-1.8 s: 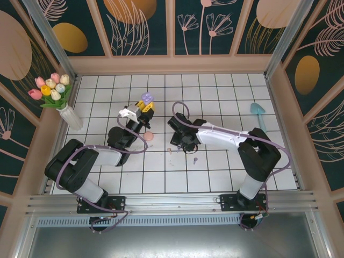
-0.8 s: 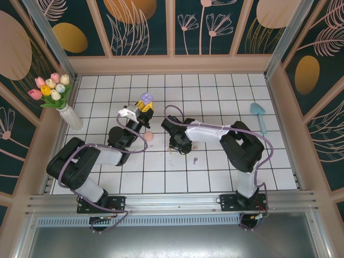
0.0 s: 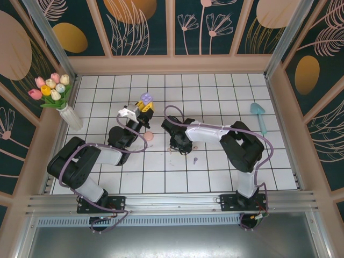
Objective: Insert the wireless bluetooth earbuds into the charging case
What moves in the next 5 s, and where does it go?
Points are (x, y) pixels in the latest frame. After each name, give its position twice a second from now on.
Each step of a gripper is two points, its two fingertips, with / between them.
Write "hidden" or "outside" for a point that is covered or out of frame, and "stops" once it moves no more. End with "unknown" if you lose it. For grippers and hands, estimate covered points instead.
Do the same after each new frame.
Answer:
purple charging case: (146, 98) (147, 98) (147, 98) (151, 97) (158, 96) (163, 93) (164, 87) stops
purple earbud: hidden hidden hidden hidden hidden (178, 82) (172, 82) (170, 81) stops
robot's left gripper: (148, 101)/(151, 102) (148, 100)/(152, 102) (149, 99)/(152, 101) (150, 99)/(153, 101) (161, 98)/(164, 101) (161, 91)/(164, 94) (162, 85)/(165, 88) (165, 86)/(168, 90) stops
robot's right gripper: (178, 148)/(181, 149) (179, 148)/(182, 148) (179, 147)/(182, 147) (183, 131)/(186, 131) (184, 93)/(187, 93) (177, 85)/(180, 84) (172, 84)/(175, 83) (167, 85)/(170, 84) stops

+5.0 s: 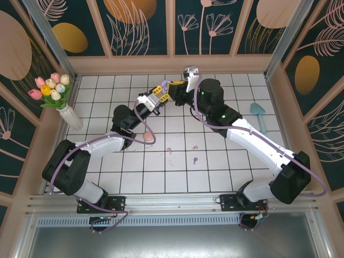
purple charging case: (165, 86) (166, 87) (166, 87) (166, 87) (165, 87) (165, 88) hidden hidden hidden (171, 93) (173, 95)
purple earbud: (169, 82) (169, 83) hidden hidden hidden hidden hidden hidden hidden hidden (175, 95)
robot's left gripper: (166, 88)/(169, 91) (167, 89)/(170, 92) (167, 90)/(170, 93) (167, 90)/(170, 93) (166, 89)/(169, 92) (167, 92)/(170, 95) (170, 95)/(172, 98) (171, 96)/(173, 99) (171, 95)/(173, 98) (172, 96)/(174, 99) (173, 97)/(175, 100)
robot's right gripper: (169, 85)/(171, 84) (168, 86)/(170, 85) (167, 89)/(170, 87) (166, 87)/(174, 84) (163, 86)/(172, 83) (165, 88)/(175, 86) (168, 91)/(178, 88) (168, 92)/(178, 89) (168, 91)/(178, 89) (170, 87)/(179, 87) (171, 81)/(180, 81)

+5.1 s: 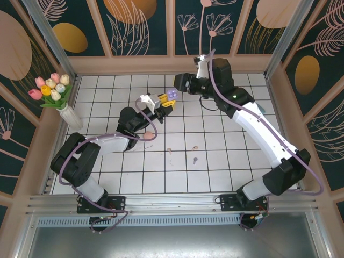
purple charging case: (173, 95) (168, 94) (168, 94) (167, 93) (166, 93) hidden hidden (171, 99) (162, 99) (160, 101) (159, 102)
purple earbud: (175, 95) (170, 94) hidden hidden hidden hidden hidden (174, 100) (165, 100) (163, 102) (162, 102)
robot's left gripper: (172, 97)/(174, 100) (168, 96)/(171, 98) (168, 95)/(171, 98) (169, 96)/(171, 99) (167, 95)/(170, 98) (168, 95)/(170, 98) (175, 102)/(176, 105) (171, 102)/(173, 106) (163, 102)/(165, 105) (160, 103)/(162, 106) (160, 104)/(162, 106)
robot's right gripper: (174, 80)/(183, 81) (177, 87)/(185, 91) (165, 89)/(174, 93) (162, 86)/(170, 90) (159, 86)/(168, 89) (157, 89)/(166, 89) (151, 94)/(160, 93) (182, 81)/(191, 82) (195, 145)/(204, 148) (190, 156)/(199, 159) (192, 156)/(199, 159)

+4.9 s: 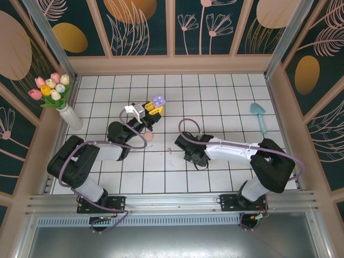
purple charging case: (159, 102) (159, 102) (159, 102) (159, 101) (160, 100) (161, 99) (164, 95) (168, 90) stops
purple earbud: (162, 102) (162, 102) (162, 102) (162, 102) (163, 101) (164, 99) (167, 95) (170, 91) hidden hidden hidden
robot's left gripper: (160, 103)/(162, 106) (160, 104)/(162, 107) (160, 104)/(162, 106) (160, 104)/(162, 106) (160, 103)/(162, 106) (161, 102)/(163, 105) (165, 98)/(167, 102) (168, 91)/(170, 95) stops
robot's right gripper: (191, 156)/(199, 159) (192, 156)/(199, 159) (192, 157)/(199, 160) (193, 158)/(198, 159) (194, 158)/(197, 158) (194, 140)/(198, 141) (196, 84)/(199, 86) (182, 74)/(185, 75) (175, 76)/(178, 77) (172, 82)/(176, 83) (170, 85)/(174, 85)

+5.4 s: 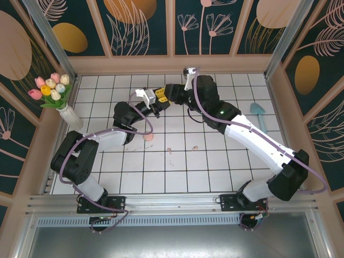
purple charging case: hidden (169, 90) (171, 92) (173, 95) (175, 98) (176, 104) (177, 110) (178, 113) hidden hidden (178, 113)
robot's left gripper: (171, 91)/(173, 95) (170, 91)/(172, 95) (171, 95)/(173, 98) (174, 99)/(176, 103) (175, 96)/(177, 99) (180, 107)/(182, 106) (178, 114)/(180, 113) (163, 101)/(171, 97) (125, 91)/(142, 85) (101, 101)/(117, 91) (100, 101)/(115, 90)
robot's right gripper: (166, 87)/(175, 87) (170, 78)/(181, 79) (170, 60)/(177, 61) (172, 87)/(177, 87) (200, 102)/(206, 105) (199, 120)/(205, 123) (194, 119)/(203, 123) (186, 115)/(197, 120) (154, 121)/(166, 122) (144, 127)/(156, 129) (144, 134)/(154, 135)

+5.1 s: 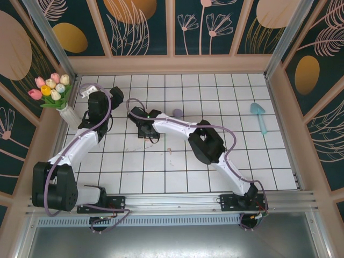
pink charging case: (148, 136) (150, 138) (151, 140) (152, 141) hidden hidden hidden hidden (176, 113) (175, 112) (173, 112)
robot's left gripper: (101, 101)/(115, 90) (102, 101)/(117, 90) (103, 100)/(116, 89) (103, 100)/(116, 89) (103, 101)/(116, 89) (103, 101)/(117, 89) (107, 101)/(121, 91) (126, 108)/(136, 100) (151, 115)/(158, 112) (159, 119)/(165, 117) (166, 117)/(171, 116)
robot's right gripper: (144, 135)/(154, 135) (147, 141)/(157, 137) (146, 134)/(160, 133) (147, 134)/(160, 136) (147, 140)/(159, 141) (150, 140)/(159, 140) (154, 131)/(163, 131) (174, 116)/(182, 119) (174, 109)/(181, 114) (172, 107)/(177, 113) (171, 108)/(177, 114)

